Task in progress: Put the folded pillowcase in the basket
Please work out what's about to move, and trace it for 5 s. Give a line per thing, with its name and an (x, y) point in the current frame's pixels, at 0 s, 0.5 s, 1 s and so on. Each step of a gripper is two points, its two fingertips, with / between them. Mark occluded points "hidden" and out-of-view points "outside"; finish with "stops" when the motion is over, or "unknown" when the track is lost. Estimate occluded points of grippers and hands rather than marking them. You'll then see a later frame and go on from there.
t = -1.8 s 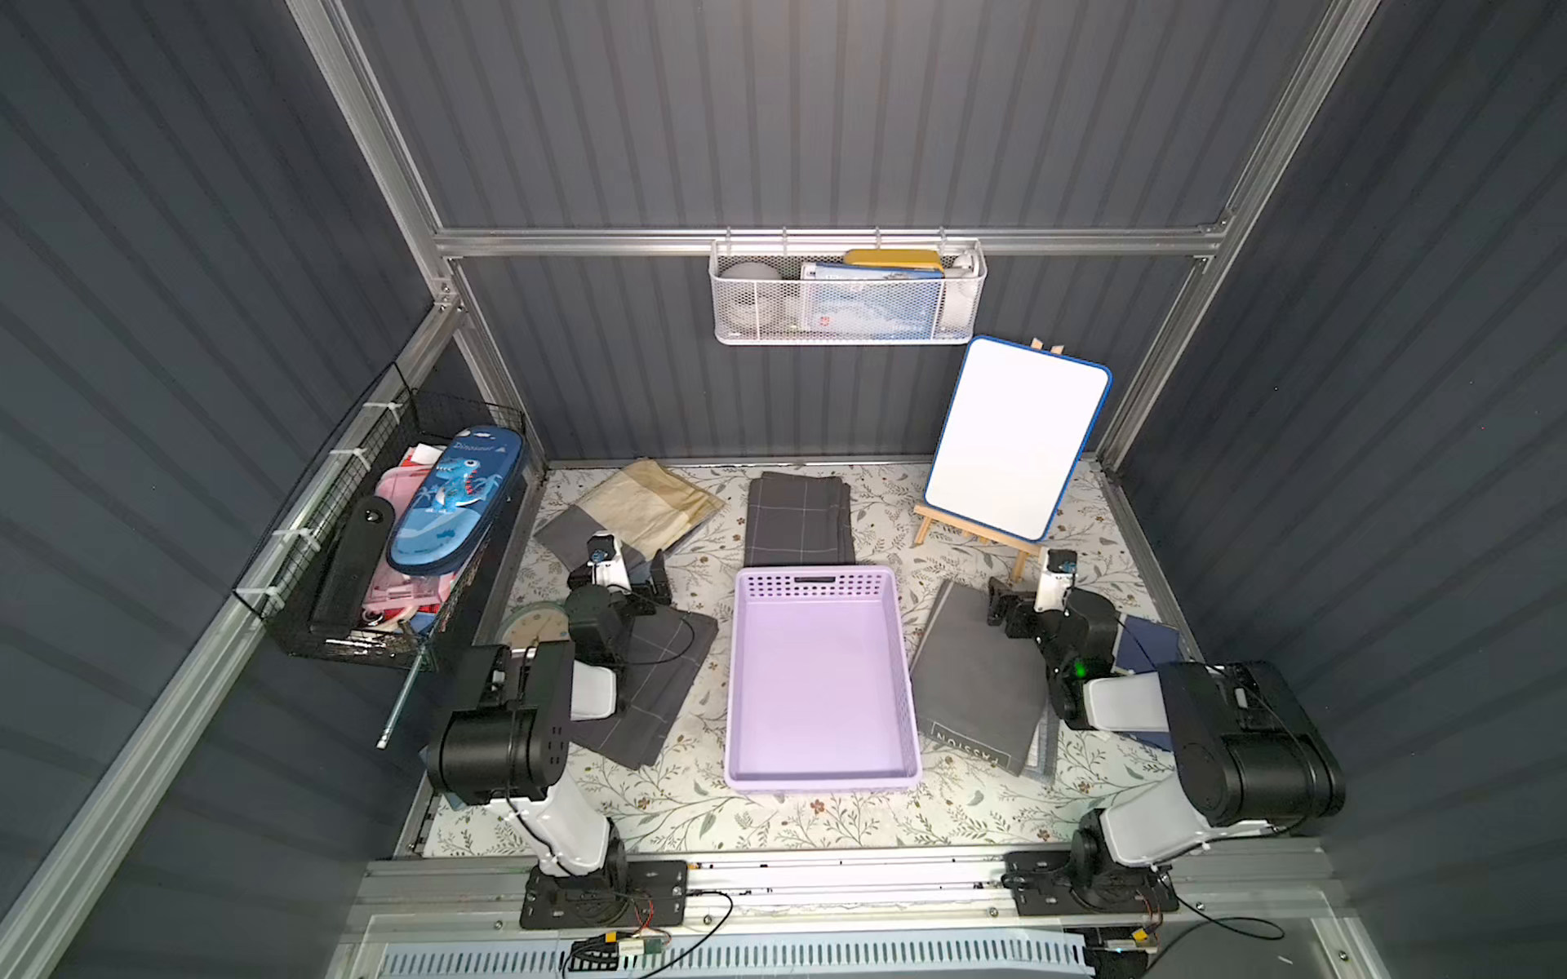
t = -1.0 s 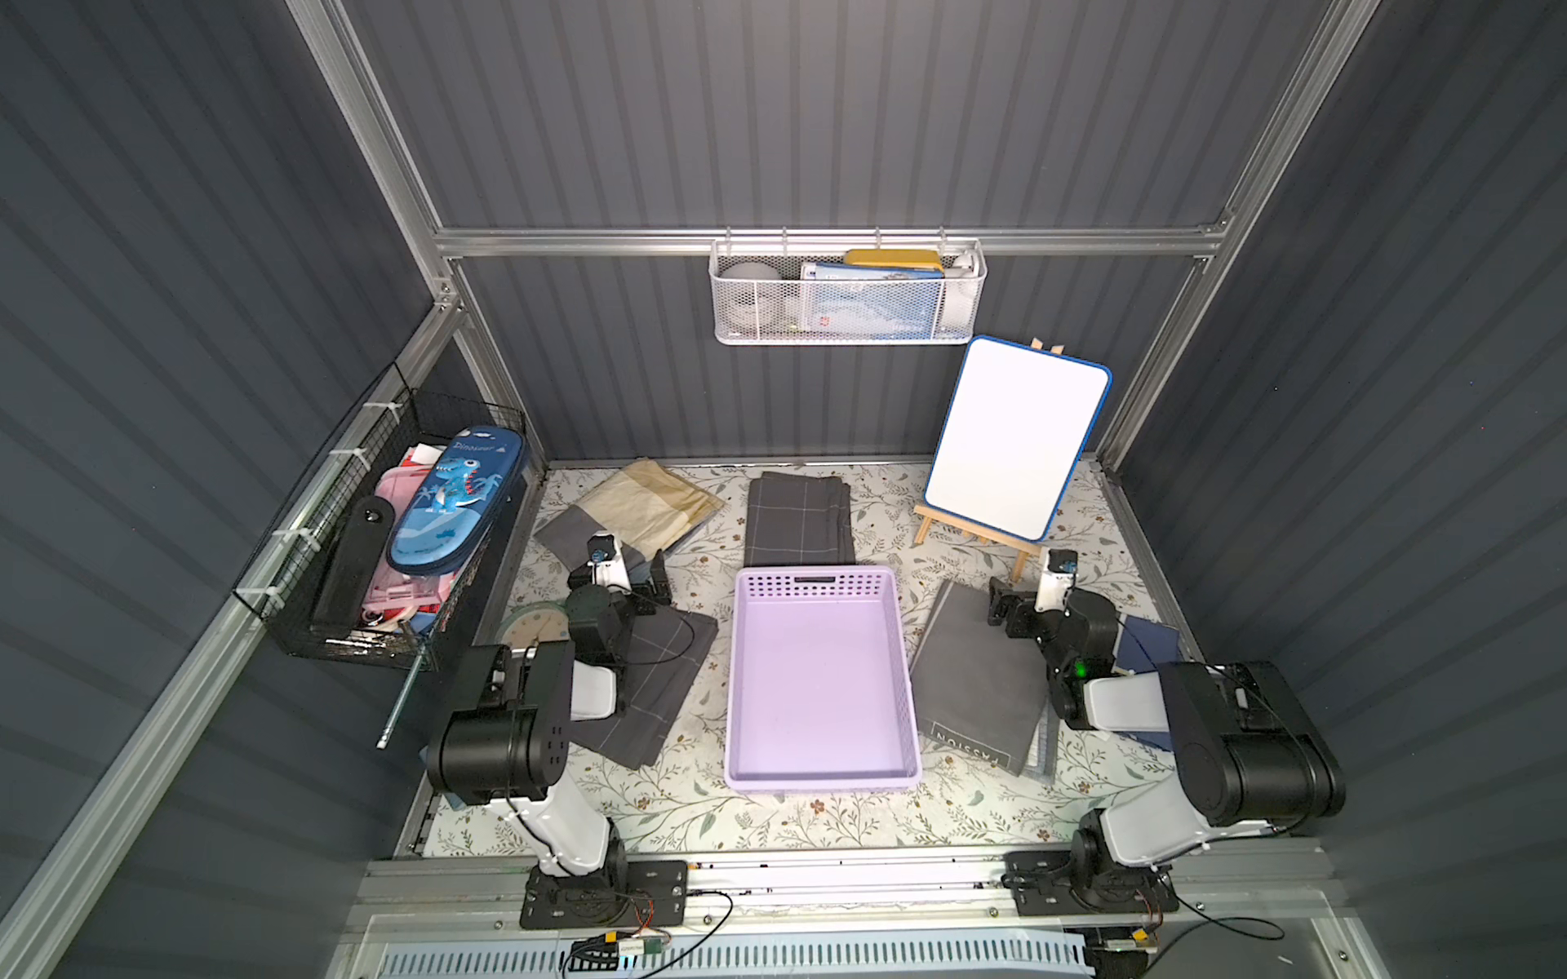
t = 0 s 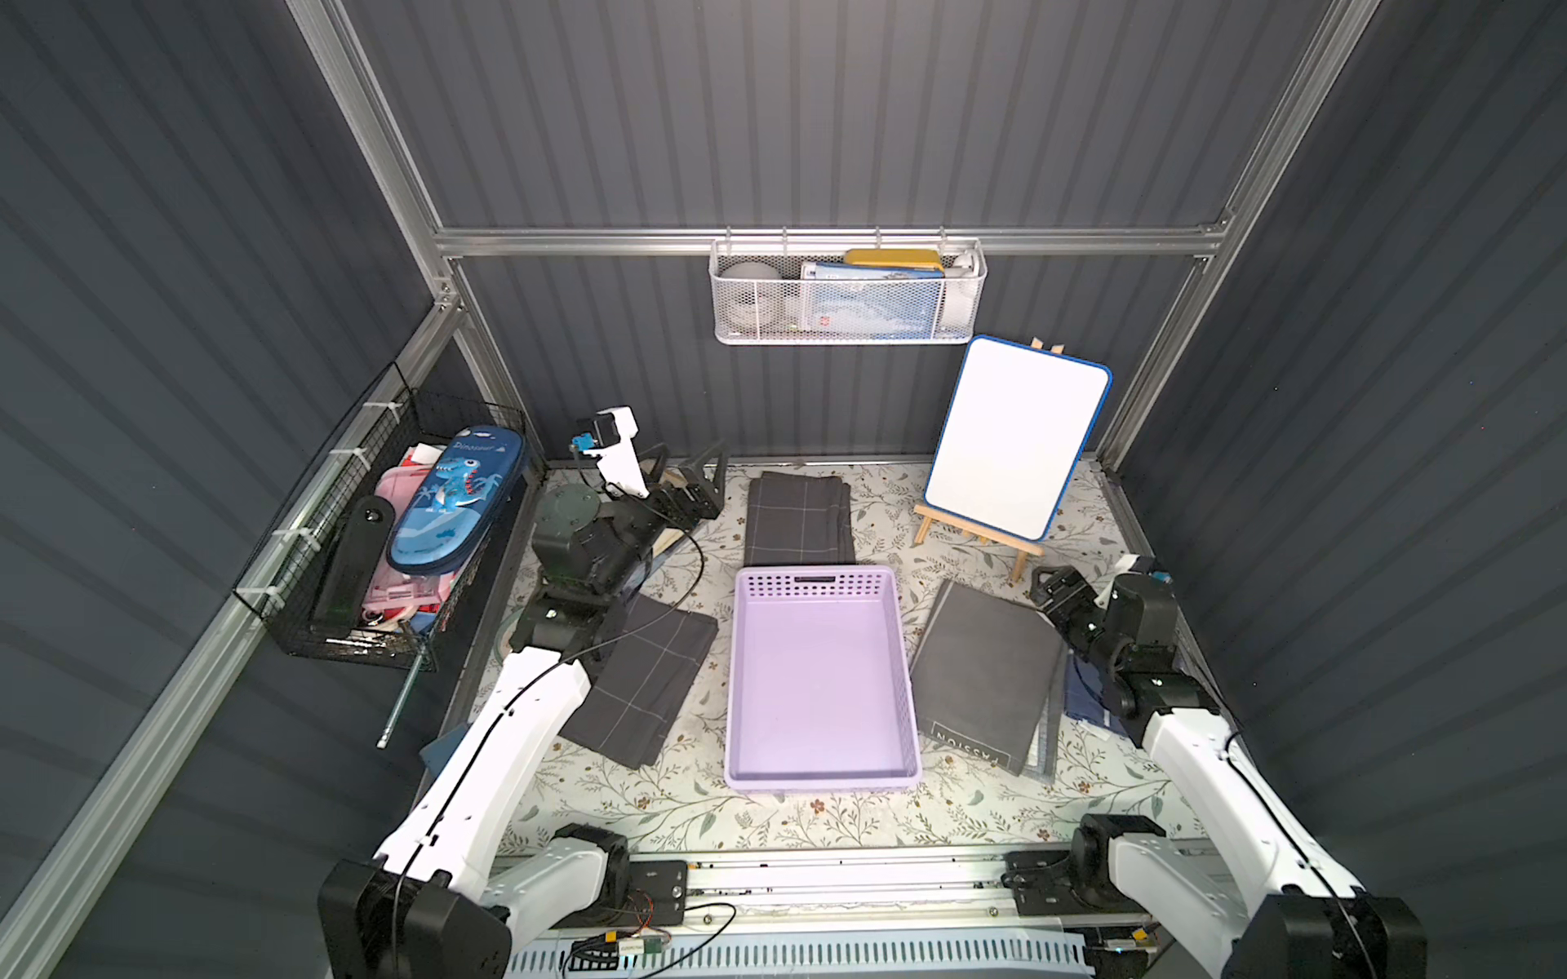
purple plastic basket: (820, 678) (820, 678) (820, 678) (800, 669) (791, 665) (798, 668) (798, 668) (791, 669) (779, 670) stops
robot's left gripper: (667, 447)/(723, 447) (755, 494)/(763, 491) (751, 615)/(787, 608) (730, 638)/(769, 631) (750, 624)/(790, 618) (898, 613)/(942, 615) (941, 666)/(983, 668) (896, 668)/(937, 666) (905, 676)/(948, 675) (918, 692)/(965, 694) (907, 713)/(967, 715)
robot's right gripper: (1037, 568)/(1070, 601) (1010, 634)/(1026, 643) (931, 701)/(957, 704) (885, 702)/(911, 702) (892, 699)/(920, 698) (1014, 642)/(1053, 660) (1049, 626)/(1085, 649) (1033, 619)/(1067, 639) (1030, 633)/(1068, 654) (1029, 637)/(1058, 653) (1031, 641)/(1048, 650)

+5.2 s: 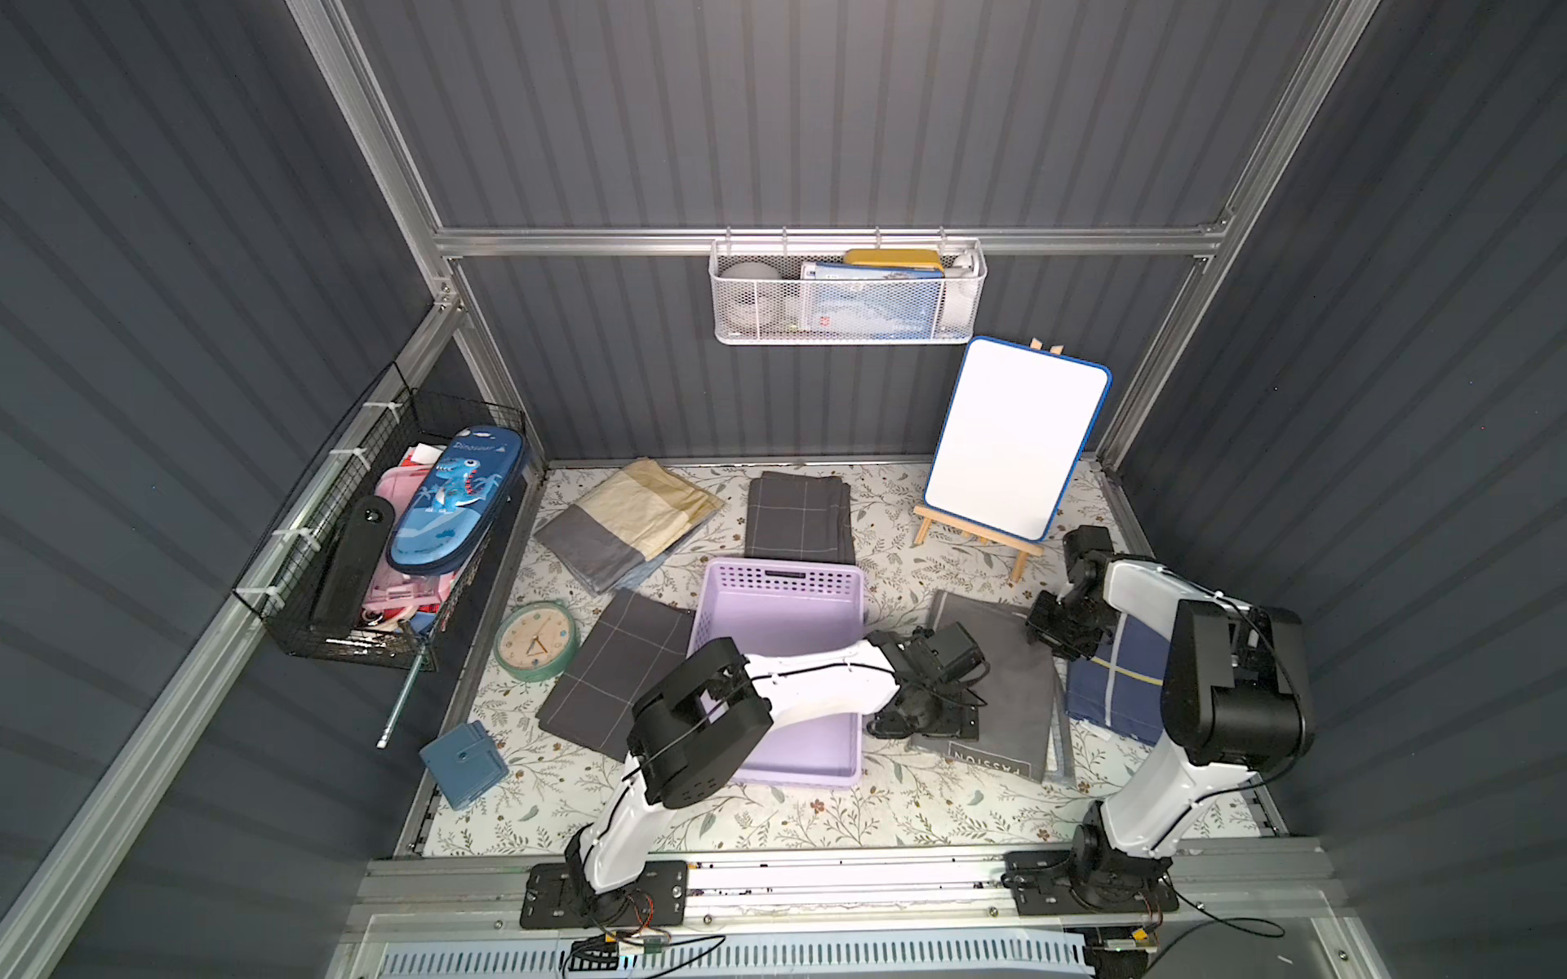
gray pillowcase with lettering: (994, 685) (999, 688) (979, 680) (958, 671) (901, 665) (821, 660) (785, 667) (779, 676) stops
robot's left gripper: (907, 728)/(968, 730) (937, 753)/(968, 754) (937, 739)/(940, 740) (938, 673)/(941, 674) (791, 666)/(794, 666) (737, 659)/(740, 658) (732, 680)/(734, 680) (723, 686)/(748, 681) (701, 681)/(765, 667) (714, 649)/(774, 638) (666, 615)/(728, 600)
robot's right gripper: (1030, 641)/(1047, 650) (1031, 643)/(1033, 644) (1016, 631)/(1018, 631) (1010, 609)/(1012, 610) (888, 612)/(890, 612) (838, 605)/(840, 605) (827, 621)/(829, 621) (820, 624)/(840, 623) (826, 607)/(853, 604) (871, 653)/(893, 650) (859, 676)/(882, 673)

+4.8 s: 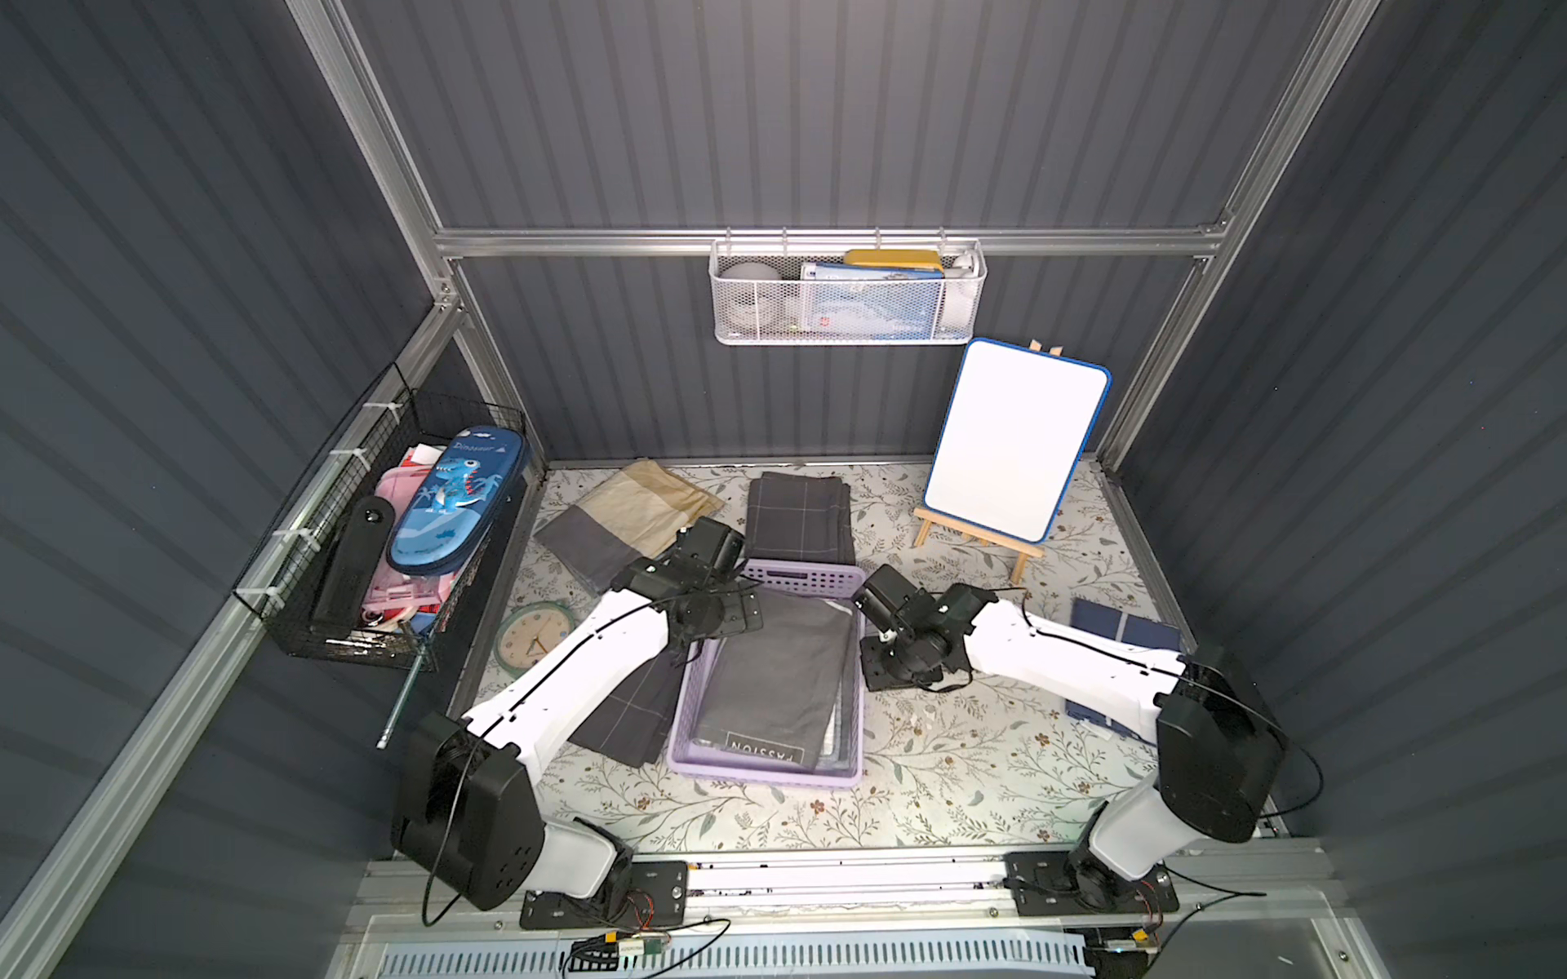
purple plastic basket: (774, 671) (779, 673) (872, 683) (912, 675) stops
gray pillowcase with lettering: (776, 680) (779, 680) (867, 690) (905, 682) stops
dark checked pillowcase: (798, 524) (798, 524) (798, 524) (798, 524) (798, 524) (798, 524) (775, 548) (759, 571) (750, 588) stops
robot's left gripper: (684, 625)/(746, 612) (667, 608)/(728, 594) (678, 597)/(738, 585) (714, 569)/(768, 559) (728, 563)/(763, 552) (744, 573)/(761, 568) (733, 579)/(733, 579) (695, 633)/(695, 633) stops
robot's right gripper: (868, 676)/(891, 673) (856, 686)/(862, 685) (952, 691)/(955, 691) (998, 689)/(1021, 689) (1000, 663)/(1022, 665) (988, 644)/(1005, 646) (951, 627)/(963, 627) (815, 567)/(843, 564) (771, 556)/(803, 549) (767, 567)/(799, 559) (775, 568)/(776, 567)

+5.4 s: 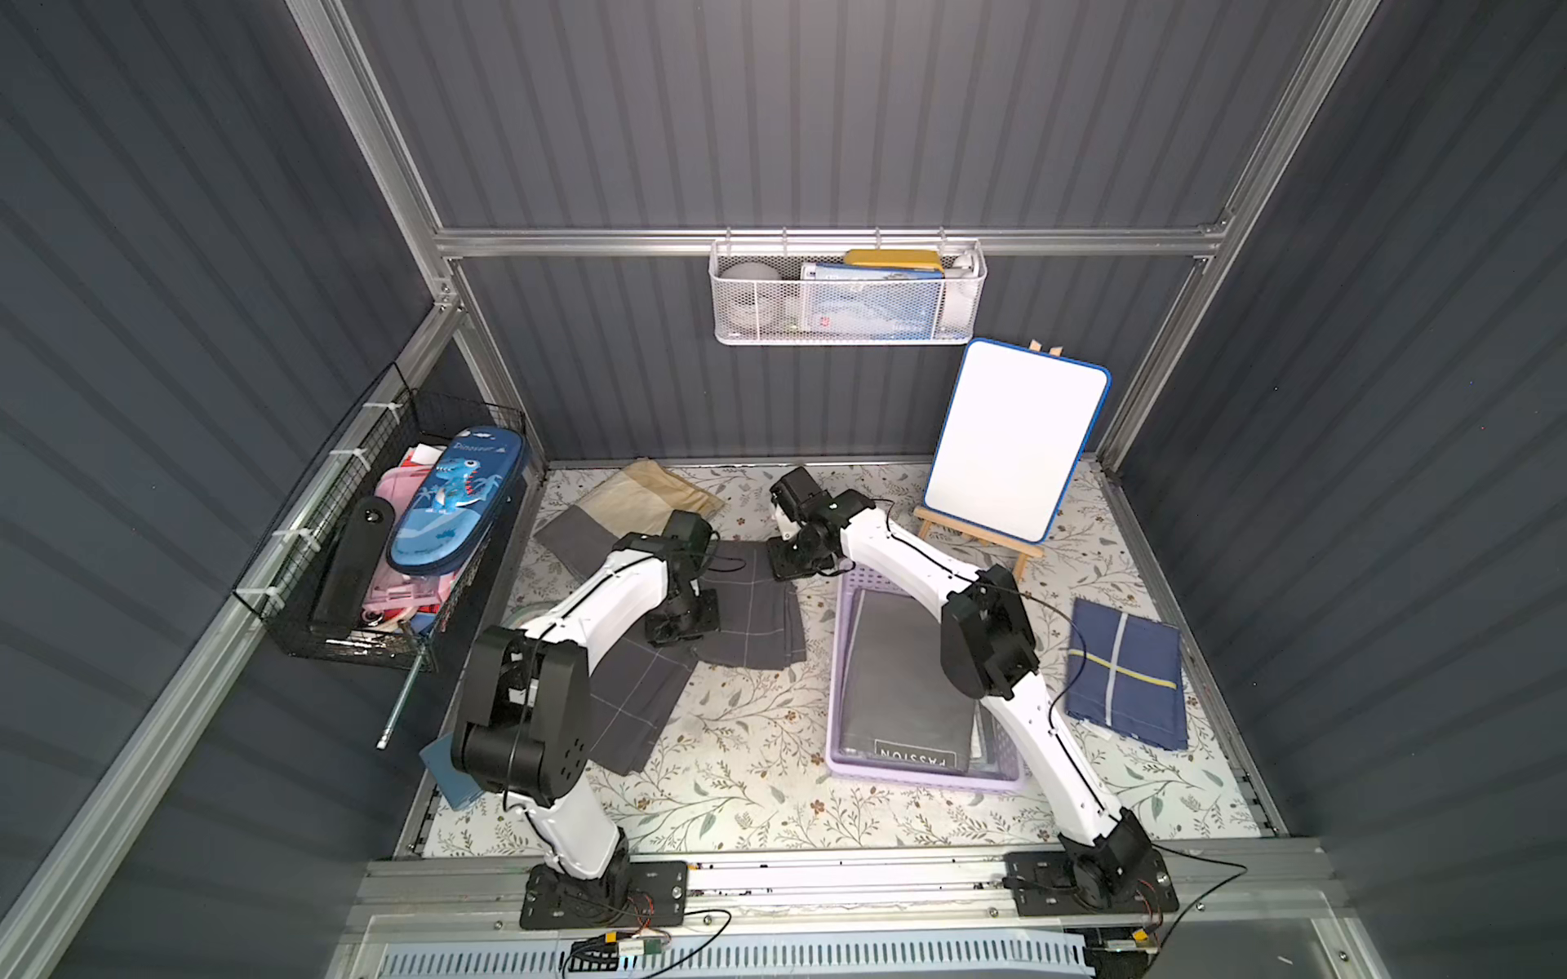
purple plastic basket: (921, 673) (921, 673) (921, 673) (921, 673) (921, 673) (920, 673) (918, 673) (914, 673) (878, 659) (824, 618) (847, 565)
gray pillowcase with lettering: (913, 680) (913, 680) (913, 680) (913, 680) (913, 680) (913, 680) (913, 680) (909, 680) (874, 667) (821, 628) (842, 573)
dark checked pillowcase: (744, 602) (752, 575) (859, 614) (908, 653) (924, 676) (920, 684) (916, 685) (909, 685) (874, 671) (821, 630) (842, 575)
robot's left gripper: (693, 640)/(693, 640) (694, 597)/(694, 597) (803, 610)/(803, 610) (891, 692)/(892, 692) (883, 681)/(884, 681) (843, 719)/(880, 721) (850, 672)/(920, 674) (811, 645)/(857, 647) (789, 671)/(793, 671) (743, 617)/(746, 617) (758, 564)/(786, 561)
robot's right gripper: (777, 572)/(779, 572) (778, 535)/(780, 535) (886, 572)/(888, 572) (955, 615)/(957, 616) (957, 613)/(959, 614) (949, 651)/(972, 655) (967, 626)/(1005, 632) (989, 653)/(1023, 661) (987, 659)/(1016, 664) (977, 658)/(1004, 663) (964, 652)/(990, 657)

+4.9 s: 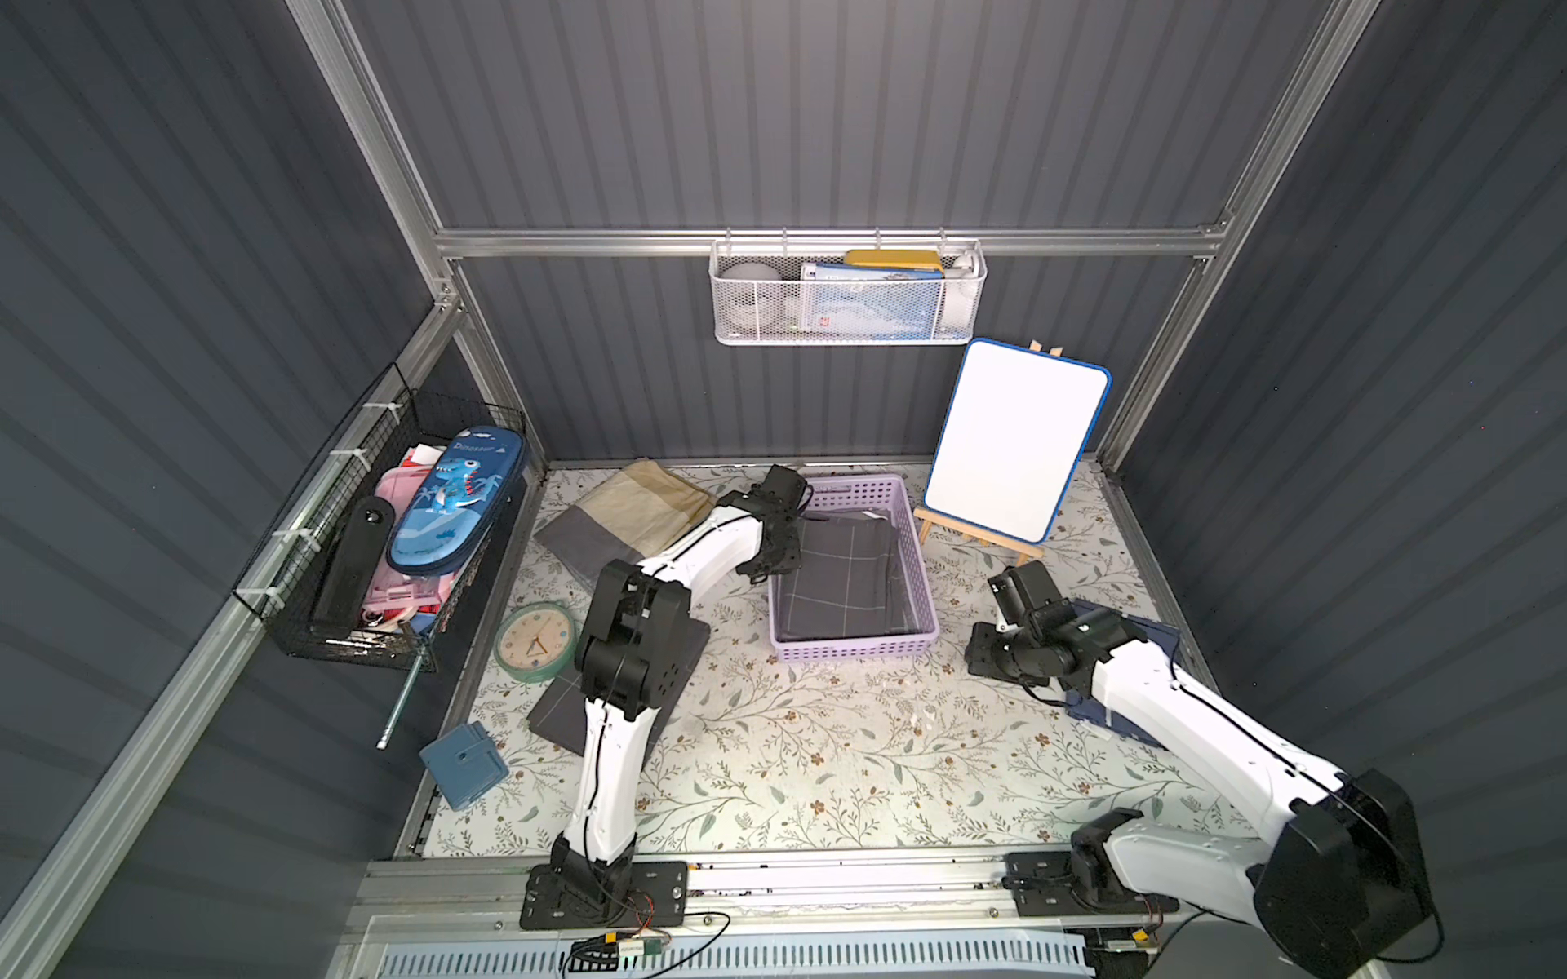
dark checked pillowcase: (622, 683) (622, 683) (622, 683) (626, 683) (652, 679) (659, 678) (659, 678) (695, 666) stops
robot's left gripper: (765, 565)/(777, 564) (709, 568)/(767, 555) (670, 679)/(726, 656) (668, 688)/(722, 662) (722, 637)/(764, 602) (709, 632)/(754, 598) (687, 699)/(737, 666) (725, 674)/(767, 636) (708, 657)/(752, 617) (661, 707)/(704, 659) (652, 717)/(693, 667)
robot's right gripper: (968, 654)/(993, 658) (961, 647)/(988, 651) (938, 661)/(963, 662) (930, 674)/(955, 675) (924, 677)/(949, 678) (913, 669)/(938, 668) (911, 670)/(936, 669) (908, 673)/(933, 672) (829, 629)/(858, 622) (719, 609)/(753, 593) (702, 610)/(733, 594)

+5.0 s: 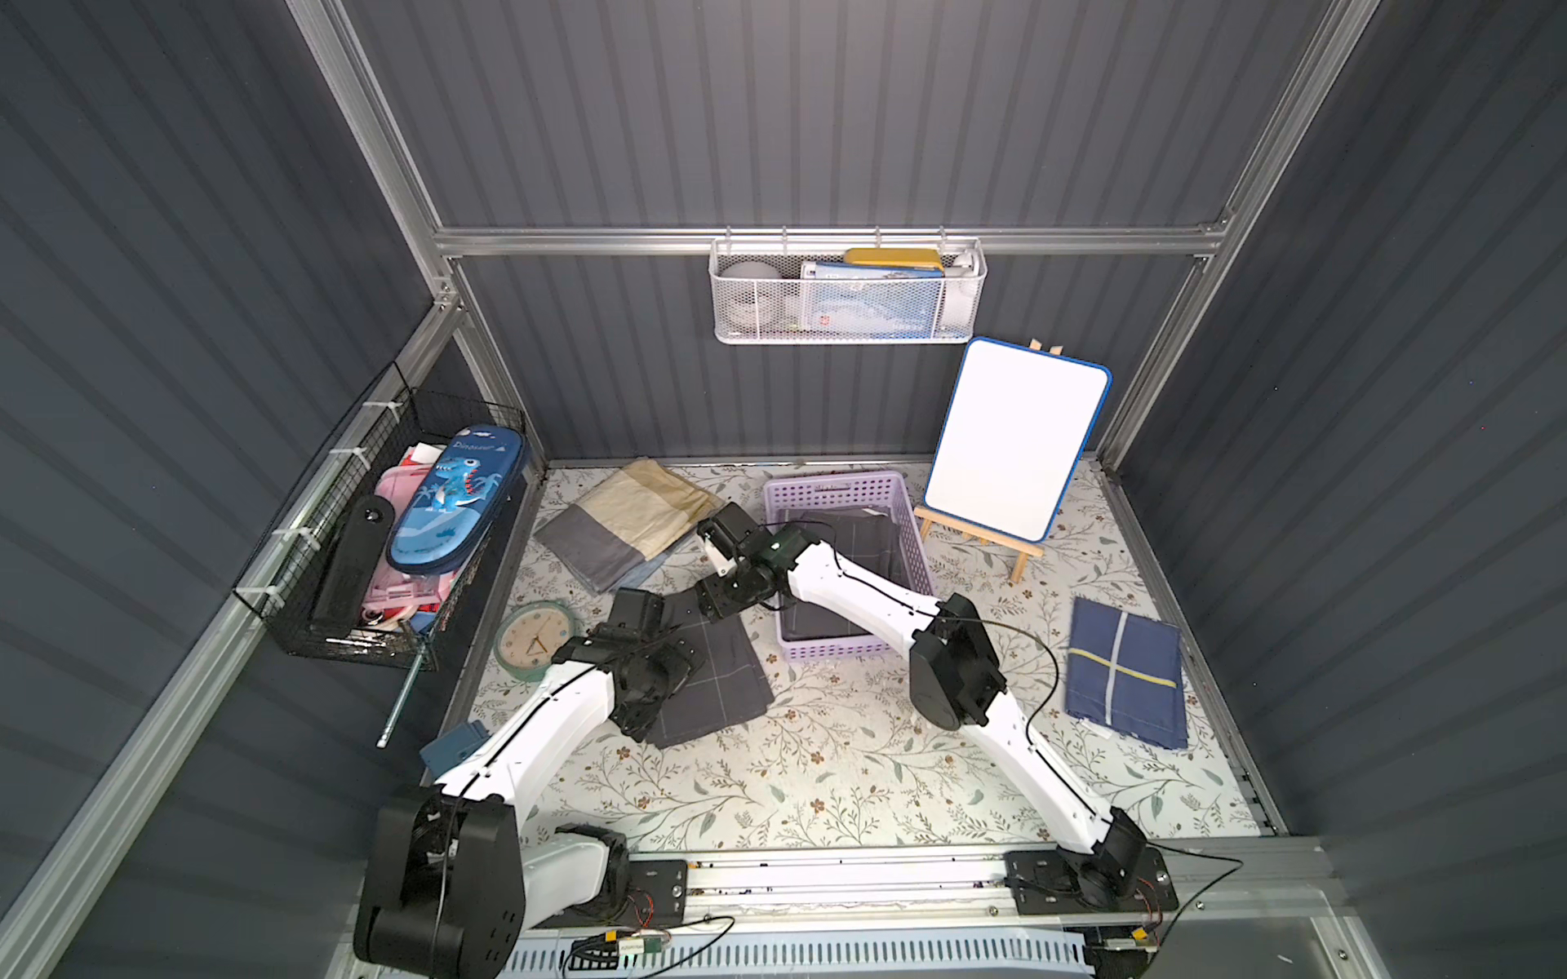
dark checked pillowcase: (698, 666) (698, 666) (700, 663) (727, 655) (738, 652) (742, 640) (745, 627) (792, 589) (862, 564) (876, 571) (872, 575)
robot's left gripper: (652, 717)/(693, 667) (647, 714)/(688, 664) (645, 724)/(687, 674) (647, 724)/(689, 676) (684, 718)/(712, 689) (685, 731)/(712, 706) (698, 708)/(701, 705) (719, 636)/(722, 633) (851, 585)/(854, 583) (857, 588)/(860, 586) (834, 604)/(883, 576)
robot's right gripper: (702, 610)/(733, 594) (711, 608)/(740, 594) (724, 602)/(724, 602) (754, 596)/(756, 595) (764, 592)/(765, 591) (766, 594)/(766, 594) (769, 596)/(770, 596) (767, 525)/(768, 525) (874, 485)/(875, 484) (874, 495)/(875, 495) (864, 497)/(889, 496)

